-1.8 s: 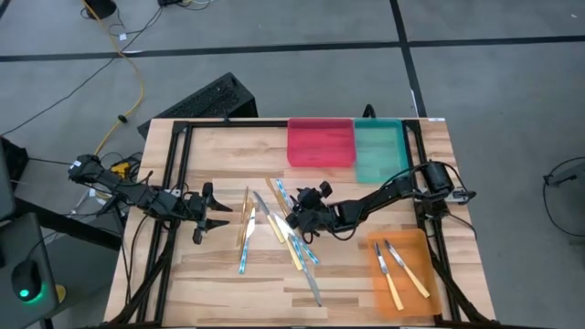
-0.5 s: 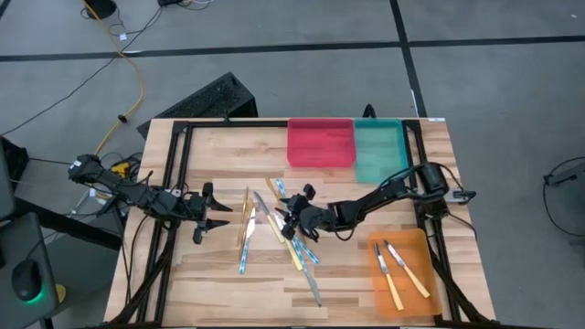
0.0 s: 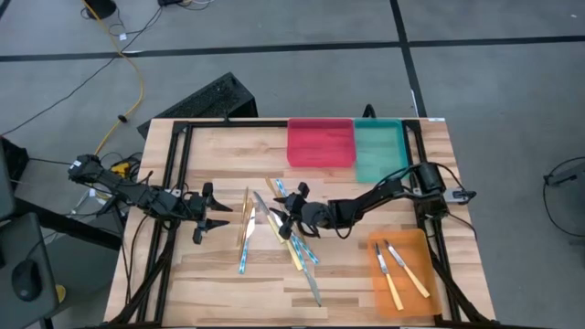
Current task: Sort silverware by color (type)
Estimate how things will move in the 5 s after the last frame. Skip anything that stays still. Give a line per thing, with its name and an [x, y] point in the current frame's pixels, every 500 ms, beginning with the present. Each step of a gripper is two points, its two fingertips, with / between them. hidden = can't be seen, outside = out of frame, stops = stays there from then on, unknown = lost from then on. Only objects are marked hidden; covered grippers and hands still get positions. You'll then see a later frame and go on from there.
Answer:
robot's left gripper: [233, 212]/[231, 222] [233, 212]/[231, 222] [233, 212]/[231, 222] [233, 212]/[231, 222] [233, 211]/[231, 221] [233, 211]/[231, 222] [233, 212]/[231, 222] [232, 215]/[230, 226] [222, 195]/[220, 206] [209, 174]/[209, 184] [209, 172]/[212, 181]
robot's right gripper: [269, 208]/[274, 199] [270, 209]/[274, 199] [271, 203]/[275, 193] [279, 196]/[283, 186] [284, 208]/[288, 197] [292, 214]/[296, 205] [291, 216]/[296, 207] [298, 215]/[304, 207] [300, 207]/[307, 199] [292, 205]/[298, 198] [288, 202]/[296, 195]

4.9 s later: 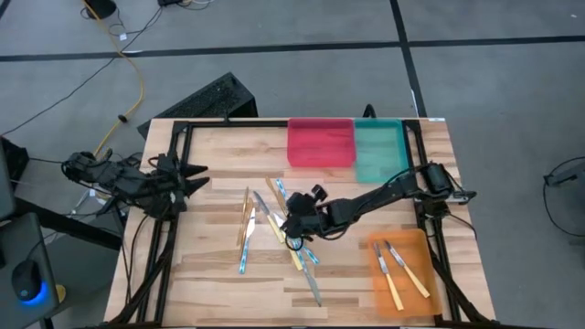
blue patterned-handle knife: [290, 203] [290, 203] [290, 203] [290, 203] [290, 203] [290, 203] [290, 203] [294, 203] [296, 203] [297, 200] [301, 184]
robot's left gripper: [209, 169]/[211, 178] [220, 185]/[221, 194] [222, 190]/[222, 200] stops
robot's right gripper: [287, 204]/[294, 197] [290, 198]/[298, 191] [293, 196]/[300, 190] [288, 191]/[295, 185] [282, 192]/[289, 185] [283, 193]/[290, 186] [282, 195]/[289, 188] [283, 196]/[290, 189] [289, 196]/[295, 190] [294, 194]/[295, 193] [289, 184]/[290, 183]

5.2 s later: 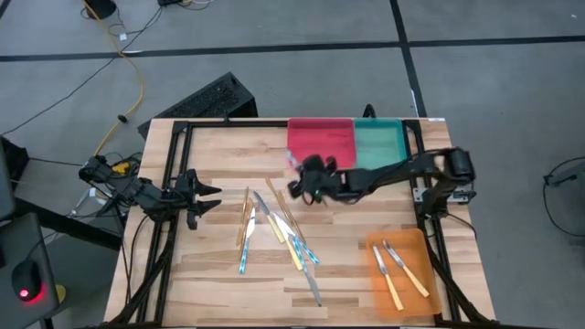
blue patterned-handle knife: [303, 175] [356, 152] [366, 155] [373, 149] [378, 149] [374, 151] stops
robot's left gripper: [222, 191]/[222, 201] [222, 191]/[223, 201] [221, 187]/[222, 197] [221, 187]/[222, 197] [221, 187]/[222, 197] [220, 186]/[222, 195] [221, 187]/[222, 197] [227, 204]/[227, 213] [234, 206]/[238, 214] [237, 201]/[244, 207] [241, 205]/[247, 211]
robot's right gripper: [297, 167]/[298, 166] [351, 140]/[353, 139] [367, 144]/[369, 144] [372, 136]/[374, 136] [379, 141]/[383, 141] [375, 140]/[380, 140] [363, 133]/[374, 131] [355, 135]/[366, 131] [353, 157]/[363, 152] [345, 164]/[355, 160] [343, 166]/[354, 161]

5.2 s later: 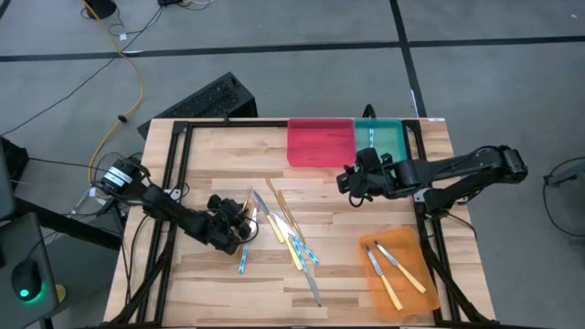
slim gold knife: [240, 216] [241, 219] [248, 211] [255, 202] [260, 196] [257, 196] [259, 195] [260, 194] [261, 194] [261, 194] [266, 194]
robot's left gripper: [242, 206]/[245, 209] [246, 211]/[246, 211] [251, 196]/[251, 196] [265, 191]/[265, 191] [263, 196]/[263, 196] [261, 195]/[261, 195] [265, 193]/[265, 193] [265, 194]/[265, 194] [266, 194]/[266, 194] stops
robot's right gripper: [343, 166]/[354, 162] [342, 170]/[352, 165] [339, 169]/[350, 163] [335, 175]/[345, 169] [291, 189]/[299, 179] [275, 194]/[278, 181] [272, 194]/[275, 180] [272, 192]/[275, 178] [271, 194]/[275, 177] [272, 192]/[275, 175] [271, 188]/[275, 171]

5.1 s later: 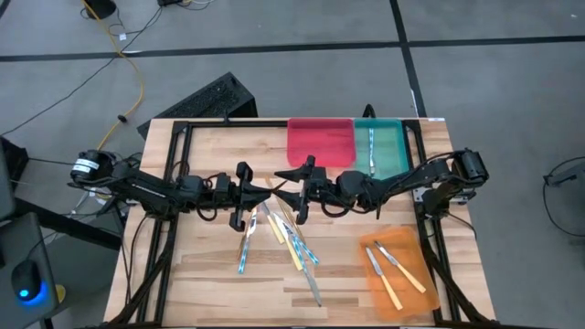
slim gold knife: [267, 195] [269, 190] [273, 183] [281, 168] [307, 147] [316, 145] [318, 148] stops
robot's left gripper: [272, 193]/[272, 193] [273, 192]/[273, 192] [275, 181]/[276, 188] [273, 179]/[277, 188] [273, 180]/[277, 189] [273, 181]/[277, 189] [273, 183]/[277, 191] [273, 183]/[277, 191] [271, 186]/[275, 196] [256, 199]/[255, 211] [248, 220]/[249, 232]
robot's right gripper: [271, 188]/[275, 172] [273, 181]/[274, 180] [277, 173]/[278, 171] [286, 158]/[286, 157] [306, 135]/[307, 134] [314, 124]/[315, 124] [313, 137]/[314, 137] [310, 142]/[312, 139] [305, 137]/[312, 128] [324, 136]/[332, 126] [342, 175]/[349, 164]

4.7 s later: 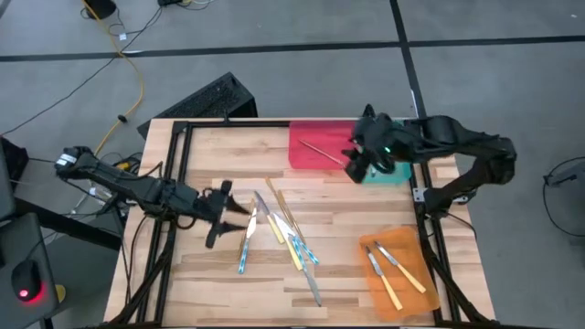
cream-handled knife: [269, 217] [269, 217] [269, 217] [269, 217] [270, 219] [268, 214] [262, 203] [245, 210] [240, 217] [246, 216] [253, 216]
blue patterned-handle knife: [247, 240] [247, 240] [247, 240] [247, 240] [245, 249] [245, 254] stops
cream-handled knife: [288, 242] [288, 242] [288, 242] [288, 242] [305, 238] [317, 235] stops
blue patterned-handle knife: [296, 239] [296, 239] [296, 239] [296, 239] [309, 231] [318, 227] stops
blue patterned-handle knife: [306, 271] [306, 271] [306, 271] [306, 271] [325, 260] [339, 252] stops
slim gold knife: [292, 217] [292, 217] [292, 217] [292, 217] [298, 213] [304, 211] stops
robot's left gripper: [251, 216]/[248, 229] [251, 219]/[253, 230] [268, 221]/[266, 233] [272, 215]/[269, 225] [272, 221]/[271, 224] [271, 218]/[271, 219] [277, 201]/[277, 202] [256, 210]/[255, 211] [258, 227]/[258, 228] [266, 224]/[266, 226] [270, 213]/[270, 215]
robot's right gripper: [340, 152]/[348, 141] [335, 189]/[342, 177] [328, 209]/[334, 196] [330, 215]/[335, 202] [330, 215]/[335, 202] [329, 220]/[334, 206] [332, 221]/[339, 208] [316, 234]/[324, 221] [280, 232]/[284, 216] [275, 229]/[279, 210] [271, 224]/[277, 201]

